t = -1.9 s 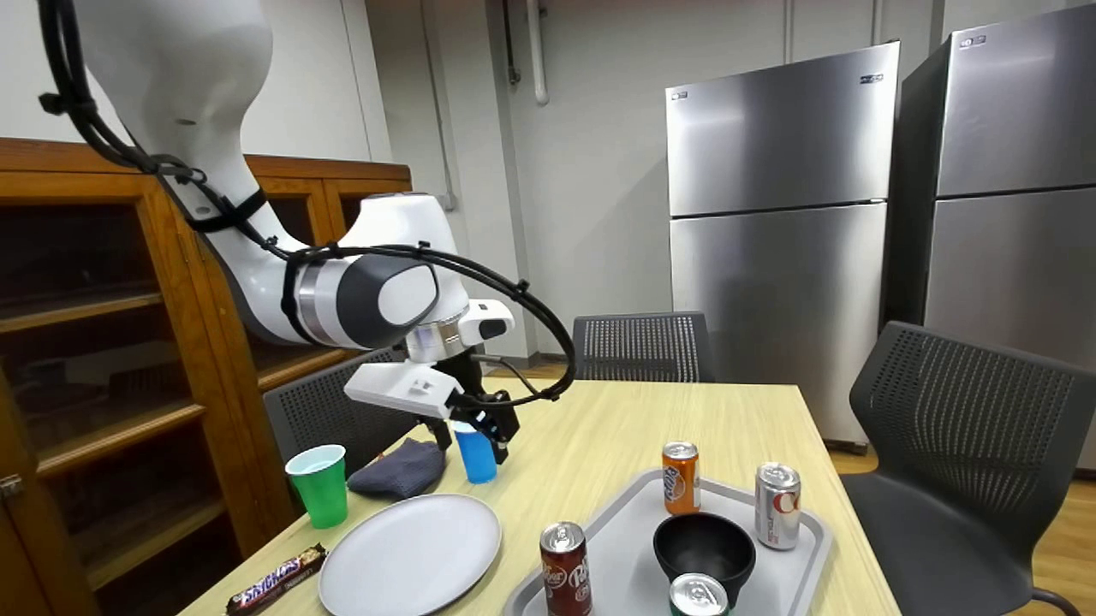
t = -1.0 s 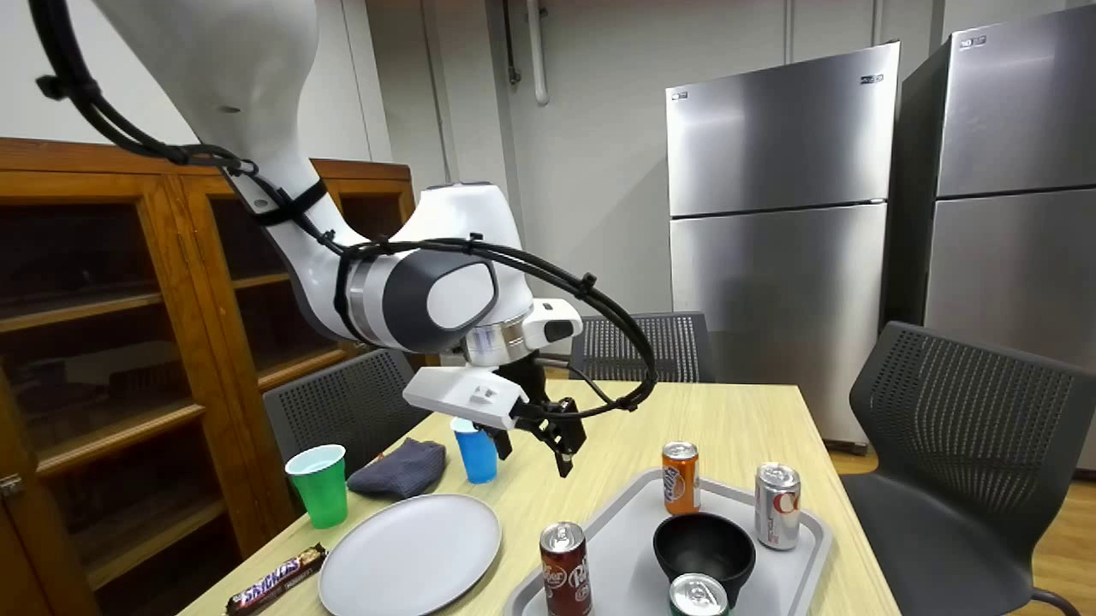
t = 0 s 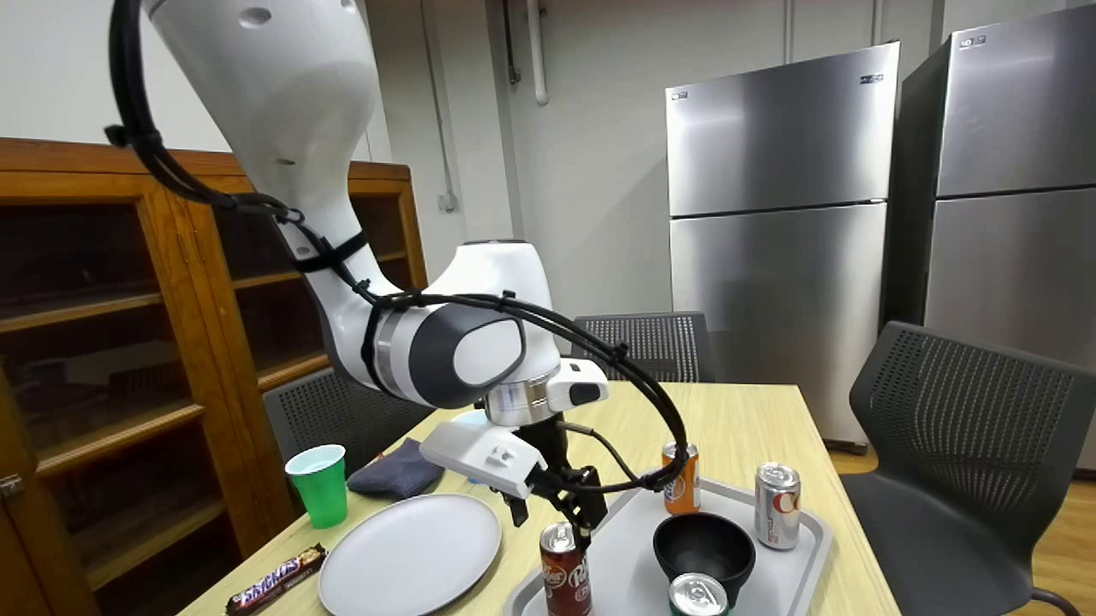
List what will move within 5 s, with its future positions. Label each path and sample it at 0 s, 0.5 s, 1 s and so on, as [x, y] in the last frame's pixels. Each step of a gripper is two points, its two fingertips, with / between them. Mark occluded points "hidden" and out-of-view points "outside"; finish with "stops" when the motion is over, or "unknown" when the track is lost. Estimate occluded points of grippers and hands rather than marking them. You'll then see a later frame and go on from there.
dark red Dr Pepper can: [565, 572] [565, 572] [565, 572] [558, 559] [547, 537] [537, 516] [493, 496] [442, 477] [401, 473] [387, 481] [391, 490]
gripper: [583, 545]/[522, 524] [586, 559]/[527, 537] [589, 559]/[532, 537] [587, 562]/[541, 544] [583, 562]/[545, 547] [558, 512]/[523, 502] [513, 474]/[480, 469] [455, 463]/[423, 460] [412, 458]/[380, 457] [401, 467]/[369, 467] [405, 476]/[374, 476]

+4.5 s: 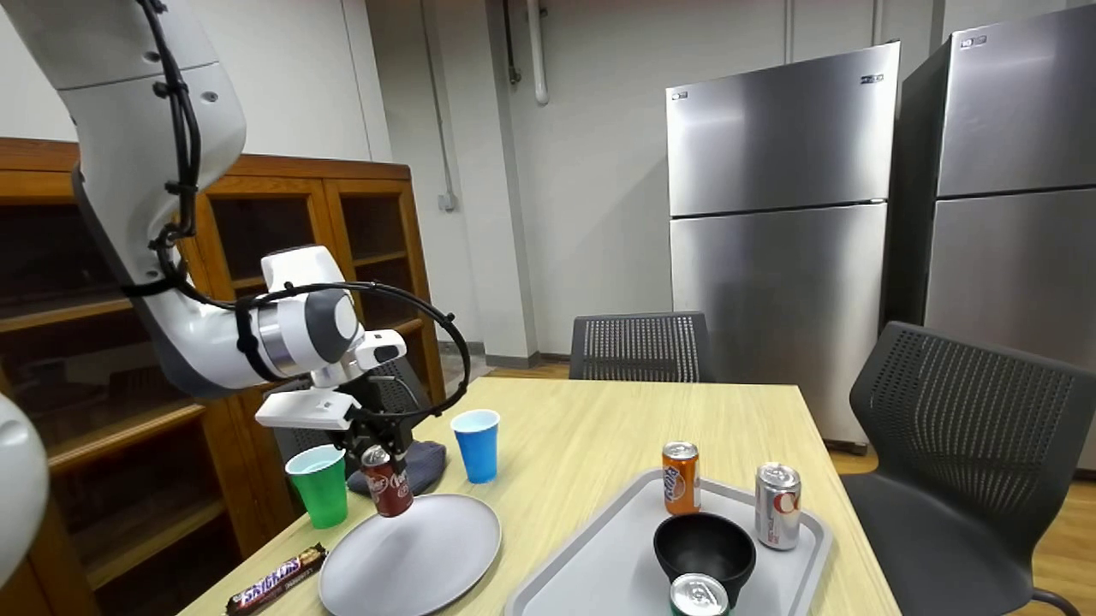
gripper: [400, 467]/[369, 467] [405, 475]/[374, 476] [406, 483]/[376, 483] [417, 469]/[372, 469] [444, 436]/[401, 435] [478, 428]/[434, 425] [515, 429]/[471, 422] [556, 433]/[511, 422] [585, 440]/[538, 427] [584, 442]/[538, 429] [593, 450]/[546, 437]

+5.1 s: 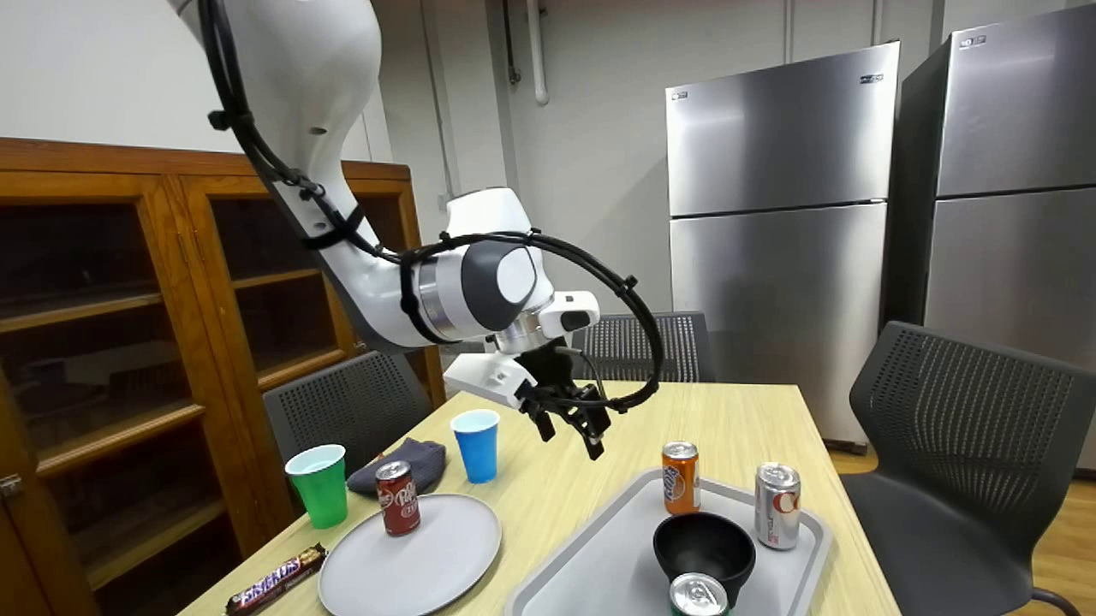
orange Fanta can: [682, 479] [682, 479] [682, 479] [682, 479] [682, 479] [682, 479] [682, 479] [682, 479] [681, 479] [678, 474] [647, 451]
gripper: [597, 453]/[550, 439] [613, 459]/[566, 445] [631, 464]/[586, 447] [651, 466]/[608, 448] [676, 468]/[632, 451] [688, 472]/[644, 455] [693, 475]/[650, 458] [700, 473]/[657, 457] [696, 476]/[666, 465] [695, 471]/[666, 461] [664, 447]/[637, 438]

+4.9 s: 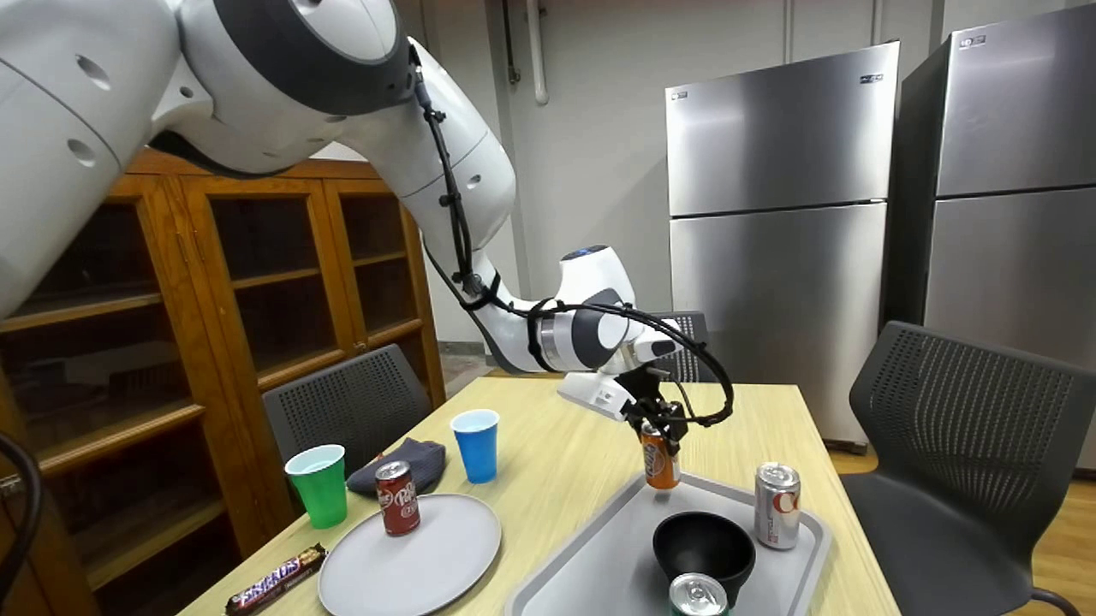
orange Fanta can: [659, 453] [612, 444] [568, 441] [530, 446] [497, 457] [468, 467] [455, 477] [449, 487] [447, 497] [445, 508] [445, 508]
gripper: [676, 452]/[648, 443] [628, 439]/[601, 431] [582, 437]/[554, 430] [546, 438]/[517, 434] [511, 448]/[481, 446] [484, 458]/[453, 457] [470, 467]/[438, 467] [467, 476]/[435, 477] [463, 486]/[431, 487] [465, 485]/[426, 487] [485, 465]/[438, 467]

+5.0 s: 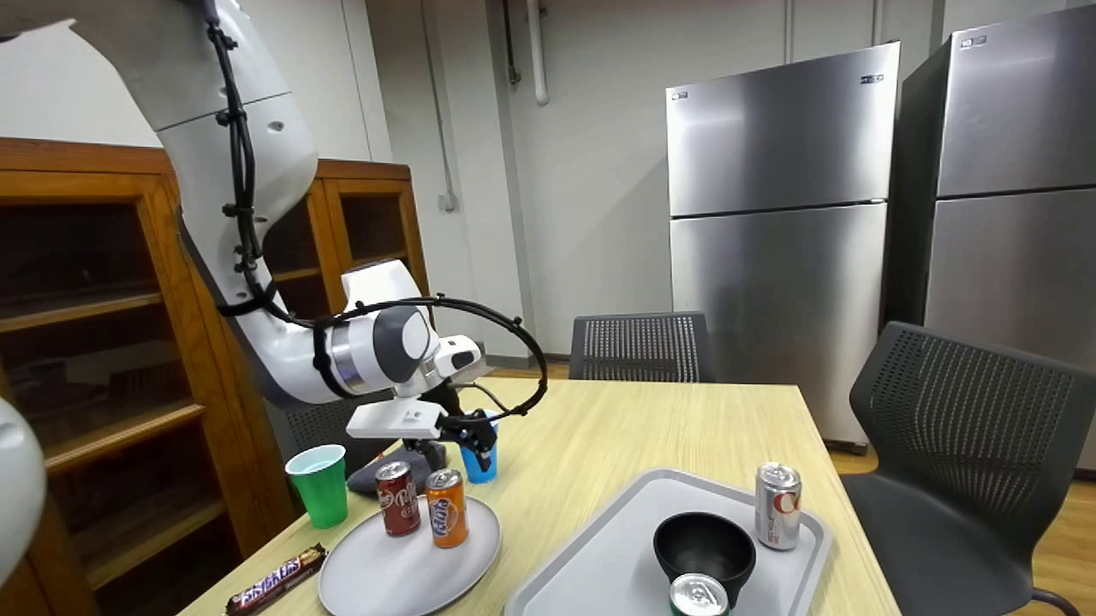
gripper: [485, 465]/[438, 467] [527, 438]/[481, 437] [578, 424]/[533, 419] [630, 418]/[584, 409] [674, 422]/[628, 408] [731, 439]/[680, 421] [773, 461]/[720, 438] [780, 478]/[730, 451] [790, 493]/[741, 466] [795, 499]/[748, 471] [802, 499]/[757, 472]

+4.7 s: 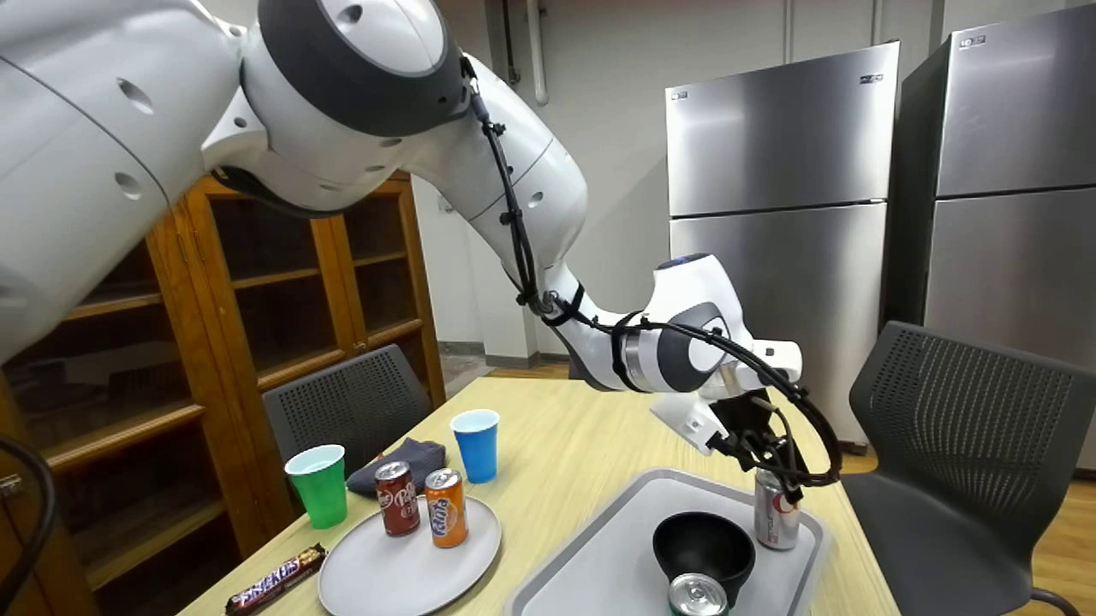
silver Diet Coke can: [778, 506] [766, 492] [754, 477] [734, 459] [670, 432] [596, 421] [548, 416] [499, 410] [452, 411] [406, 419] [365, 433]
gripper: [797, 499]/[751, 472] [800, 501]/[763, 478] [793, 496]/[763, 478] [761, 459]/[733, 442] [691, 430]/[666, 415] [612, 418]/[586, 406] [560, 408]/[531, 401] [515, 395]/[485, 392] [472, 391]/[440, 392] [425, 401]/[391, 404] [386, 411]/[347, 417]

